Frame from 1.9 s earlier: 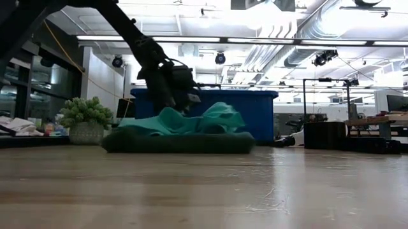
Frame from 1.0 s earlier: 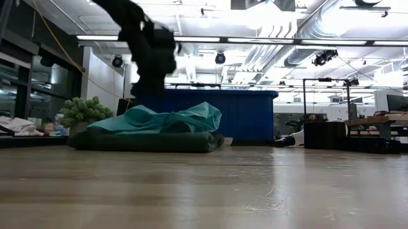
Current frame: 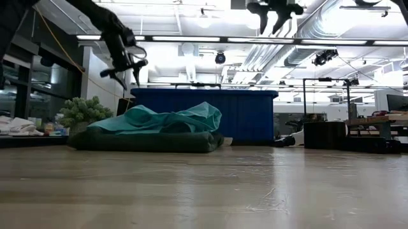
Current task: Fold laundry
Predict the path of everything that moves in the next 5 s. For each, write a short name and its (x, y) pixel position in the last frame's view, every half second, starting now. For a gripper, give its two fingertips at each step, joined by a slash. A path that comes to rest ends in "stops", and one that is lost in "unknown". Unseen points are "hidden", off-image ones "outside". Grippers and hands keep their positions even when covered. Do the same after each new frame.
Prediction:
teal cloth: (159, 122) (159, 122) (159, 122) (159, 122) (159, 122) (159, 122) (159, 122) (162, 122) (175, 121) (180, 121) (180, 121)
dark green folded towel: (145, 141) (145, 141) (145, 141) (145, 141) (145, 141) (145, 141) (145, 141) (145, 141) (162, 142) (169, 142) (169, 142)
blue plastic bin: (204, 116) (204, 116) (204, 116) (204, 116) (206, 101) (200, 87) (199, 96) (203, 102) (212, 102) (217, 102) (217, 102)
left gripper: (126, 90)/(139, 87) (129, 105)/(142, 103) (131, 106)/(142, 104) (134, 104)/(138, 104) (136, 95)/(140, 94) (121, 77)/(125, 76) (112, 90)/(117, 90) (115, 95)/(120, 95) (124, 94)/(128, 94) (128, 94)/(133, 94) (129, 92)/(134, 92)
right gripper: (261, 34)/(273, 34) (272, 50)/(283, 50) (269, 96)/(280, 96) (270, 107)/(275, 107) (272, 85)/(276, 85) (275, 76)/(279, 76) (275, 73)/(282, 73) (261, 60)/(278, 61) (232, 89)/(248, 91) (217, 118)/(226, 119) (224, 58)/(230, 60)

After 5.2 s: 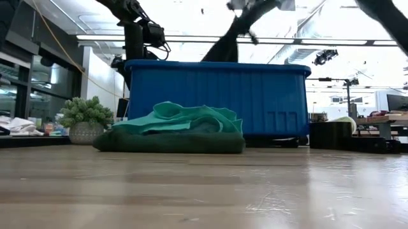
blue plastic bin: (217, 102) (218, 103) (221, 102) (223, 101) (223, 101) (223, 101) (223, 101) (223, 101) (220, 103) (219, 108) (219, 114)
dark blue jeans: (221, 73) (228, 28) (264, 52) (281, 80) (247, 86) (199, 121) (190, 139) stops
left gripper: (130, 92)/(135, 92) (133, 89)/(137, 89) (129, 47)/(138, 41) (126, 9)/(139, 1) (127, 3)/(140, 0) outside (151, 23)/(156, 8) (172, 24)/(177, 4) (178, 65)/(182, 57) (172, 94)/(177, 93) (162, 108)/(167, 107)
right gripper: (228, 34)/(231, 37) outside outside outside outside outside outside (257, 15)/(260, 15) (252, 62)/(256, 62) (249, 90)/(253, 90) (247, 99)/(251, 99)

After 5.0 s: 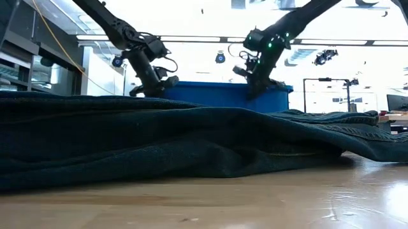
dark blue jeans: (191, 140) (191, 140) (191, 140) (191, 140) (189, 142) (191, 143) (188, 141) (188, 141) (186, 142) (182, 143) (178, 145)
left gripper: (162, 108)/(167, 107) (156, 90)/(162, 89) (153, 99)/(167, 96) (159, 126)/(178, 120) (131, 134)/(150, 131) (113, 137)/(128, 135) (130, 137)/(143, 135) (126, 137)/(141, 135) (120, 134)/(136, 132) (108, 127)/(125, 125) (96, 121)/(115, 118)
right gripper: (247, 99)/(251, 99) (266, 81)/(271, 82) (286, 114)/(292, 114) (283, 127)/(291, 127) (296, 139)/(301, 139) (305, 129)/(315, 129) (223, 93)/(246, 97) (208, 119)/(224, 122) (202, 135)/(213, 138) (211, 136)/(220, 138) (220, 137)/(226, 138)

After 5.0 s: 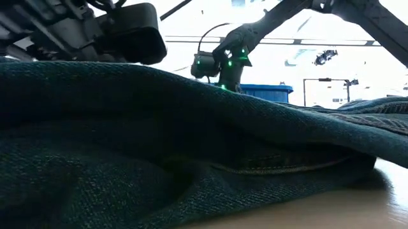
dark blue jeans: (178, 145) (178, 145) (178, 145) (178, 145) (193, 145) (205, 145) stops
left gripper: (96, 121)/(115, 118) (76, 88)/(105, 71) (52, 58)/(85, 30) (9, 36)/(26, 17) (35, 118)/(57, 113) (62, 129)/(76, 127) (45, 105)/(63, 103) (18, 73)/(42, 71) (2, 94)/(28, 92) (11, 113)/(41, 108) (20, 125)/(51, 120)
right gripper: (220, 137)/(226, 138) (236, 96)/(241, 97) (256, 71)/(261, 71) (291, 107)/(302, 106) (317, 137)/(325, 137) (343, 134)/(351, 134) (341, 109)/(348, 109) (333, 78)/(339, 79) (337, 66)/(344, 67) (364, 40)/(371, 41) (383, 22)/(390, 23)

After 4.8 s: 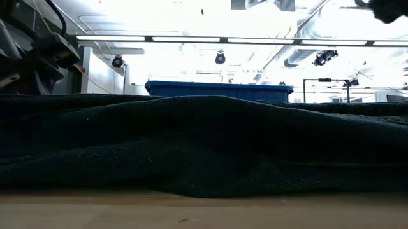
dark blue jeans: (204, 145) (204, 145) (204, 145) (203, 144) (198, 138) (197, 129) (203, 126) (208, 124) (216, 123) (227, 116) (230, 111)
left gripper: (19, 122)/(51, 116) (22, 130)/(51, 126) (29, 130)/(45, 128) (30, 120)/(38, 118) (29, 81)/(36, 79) (41, 34)/(49, 32) (73, 15)/(81, 14) (105, 0)/(112, 0) (140, 3)/(147, 3) (197, 20)/(205, 18) (235, 32)/(242, 28)
right gripper: (383, 22)/(390, 23) outside outside outside outside outside outside (346, 137)/(354, 139) (337, 126)/(344, 128) (331, 121)/(339, 123) (331, 118)/(339, 120)

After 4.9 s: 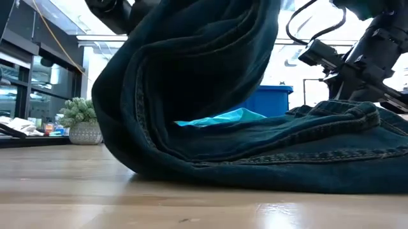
dark blue jeans: (229, 111) (234, 111) (237, 113) (239, 116) (244, 115) (249, 115) stops
left gripper: (233, 35)/(240, 32) (242, 21)/(247, 15) (230, 37)/(241, 29) (196, 73)/(218, 67) (177, 72)/(197, 68) (158, 71)/(175, 68) (146, 81)/(162, 80) (143, 108)/(159, 107) (143, 105)/(158, 104) (137, 92)/(152, 91) (140, 118)/(154, 116)
right gripper: (331, 121)/(339, 123) (331, 104)/(337, 106) (318, 73)/(324, 76) (300, 45)/(309, 47) (303, 52)/(314, 54) (305, 59)/(319, 61) (306, 69)/(322, 71) (306, 83)/(322, 86) (303, 99)/(317, 101) stops

